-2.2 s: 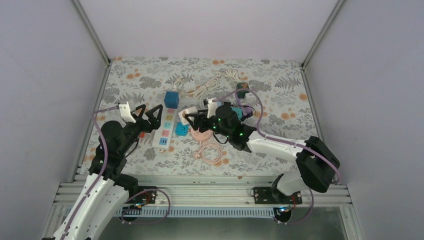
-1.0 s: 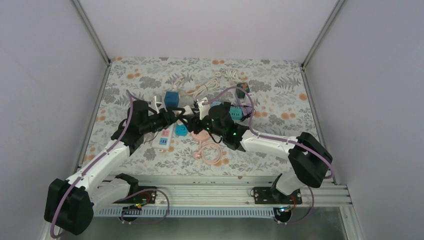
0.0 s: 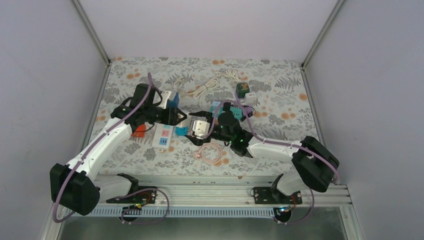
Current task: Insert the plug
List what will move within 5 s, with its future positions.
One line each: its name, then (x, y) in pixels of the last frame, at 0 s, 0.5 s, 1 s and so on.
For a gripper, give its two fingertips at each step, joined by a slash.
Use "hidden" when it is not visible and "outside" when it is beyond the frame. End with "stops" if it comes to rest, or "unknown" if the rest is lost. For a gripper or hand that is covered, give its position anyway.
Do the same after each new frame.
robot's left gripper: (177, 115)/(186, 117) (176, 115)/(186, 117) (175, 115)/(187, 117) (175, 112)/(185, 115) (166, 110)/(178, 112) (161, 111)/(173, 113) stops
robot's right gripper: (185, 134)/(190, 113) (183, 127)/(190, 107) (182, 127)/(186, 113) (181, 124)/(186, 111) (185, 124)/(195, 105) (206, 115)/(223, 104) (219, 114)/(237, 109) (217, 114)/(234, 109) (217, 114)/(235, 110) (218, 115)/(236, 112) (219, 115)/(238, 112)

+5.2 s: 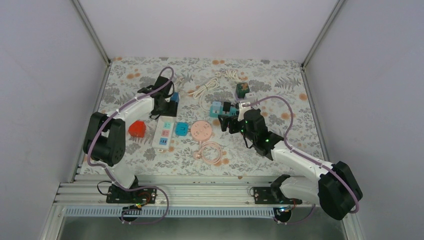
red cube adapter: (138, 129) (138, 129) (138, 129) (140, 130) (153, 118) (174, 102) (198, 106) (203, 106) (205, 104) (202, 105) (197, 108)
robot's left gripper: (162, 111)/(175, 112) (132, 105)/(154, 101) (126, 127)/(145, 120) (133, 129)/(147, 124) (135, 128)/(148, 125) (169, 99)/(180, 100) (199, 100)/(203, 109) (202, 100)/(203, 111) (194, 89)/(203, 106) (185, 92)/(200, 101) (188, 103)/(204, 112)
robot's right gripper: (219, 115)/(238, 112) (217, 115)/(235, 113) (217, 116)/(235, 115) (216, 116)/(233, 115) (213, 116)/(230, 115) (204, 116)/(217, 109) (200, 118)/(203, 106) (201, 117)/(201, 107) (200, 115)/(204, 104) (198, 117)/(206, 106) (194, 120)/(202, 110)

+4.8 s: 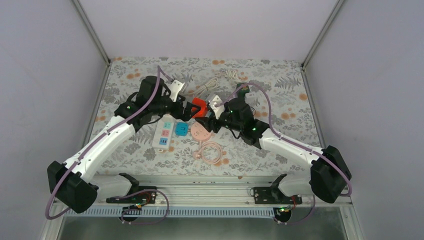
red cube adapter: (199, 108) (196, 108) (191, 108) (176, 116) (169, 126) (168, 125) (168, 125) hidden hidden hidden (168, 125)
robot's left gripper: (185, 99)/(200, 109) (190, 106)/(203, 114) (188, 105)/(200, 111) (166, 117)/(180, 120) (161, 126)/(174, 129) (160, 125)/(174, 128) (160, 125)/(173, 127) (161, 125)/(175, 126) (161, 127)/(174, 125) (162, 130)/(176, 127) (163, 131)/(176, 128)
robot's right gripper: (196, 118)/(204, 108) (193, 120)/(202, 109) (192, 120)/(205, 106) (197, 128)/(210, 115) (194, 129)/(206, 119) stops

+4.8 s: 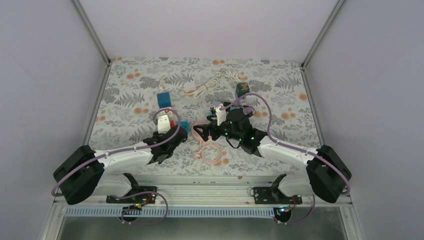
white cube adapter: (166, 113) (166, 112) (167, 111) hidden hidden (163, 108) (158, 108) stops
red cube adapter: (168, 125) hidden hidden hidden hidden hidden hidden hidden (159, 125) stops
white power strip: (167, 127) (169, 126) (170, 126) (169, 127) (168, 125) (165, 123) (159, 123) stops
dark blue cube adapter: (164, 100) (163, 100) (163, 99) (164, 99) (164, 98) (161, 95) (156, 95) stops
robot's left gripper: (163, 132)/(176, 128) (163, 131)/(177, 128) (161, 129)/(182, 125) (163, 131)/(178, 128) (163, 132)/(176, 129) (157, 126)/(170, 123) (143, 122)/(163, 117) (120, 104)/(143, 97) (109, 107)/(133, 103) (113, 106)/(137, 102) (117, 105)/(141, 102)
robot's right gripper: (194, 127)/(207, 118) (196, 123)/(211, 115) (207, 119)/(224, 116) (210, 117)/(228, 115) (210, 118)/(228, 116) (201, 121)/(218, 116) (187, 125)/(200, 113) (180, 132)/(188, 117) (181, 133)/(187, 119) (181, 137)/(186, 122) (178, 132)/(183, 120)

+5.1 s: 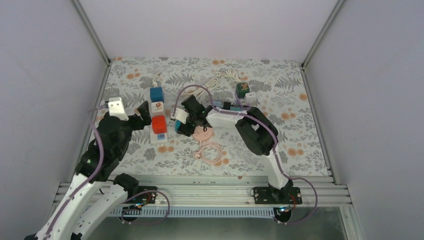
cyan plug adapter: (181, 126) (185, 111) (186, 114) (185, 118) (184, 119) (183, 117) (184, 116) (194, 124) (195, 126) (194, 127) (193, 129)
robot's left gripper: (123, 105)/(147, 102) (143, 107)/(163, 104) (173, 109)/(188, 109) (183, 118)/(190, 118) (187, 122)/(190, 122) (186, 117)/(188, 118) (186, 116)/(188, 117) (194, 128)/(197, 128) (196, 126)/(199, 126) (193, 125)/(196, 124) (190, 128)/(193, 128)
robot's right gripper: (179, 132)/(183, 119) (180, 117)/(188, 104) (181, 121)/(189, 106) (180, 126)/(187, 111) (178, 128)/(185, 112) (181, 126)/(194, 106) (206, 112)/(226, 105) (222, 120)/(240, 119) (221, 136)/(233, 134) (208, 147)/(214, 144) (198, 146)/(204, 143)

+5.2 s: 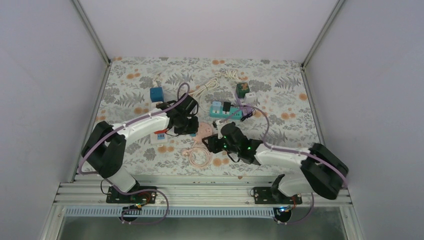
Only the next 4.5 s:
robot's right gripper: (203, 140)/(212, 137) (226, 132)/(240, 134) (230, 131)/(244, 133) stops

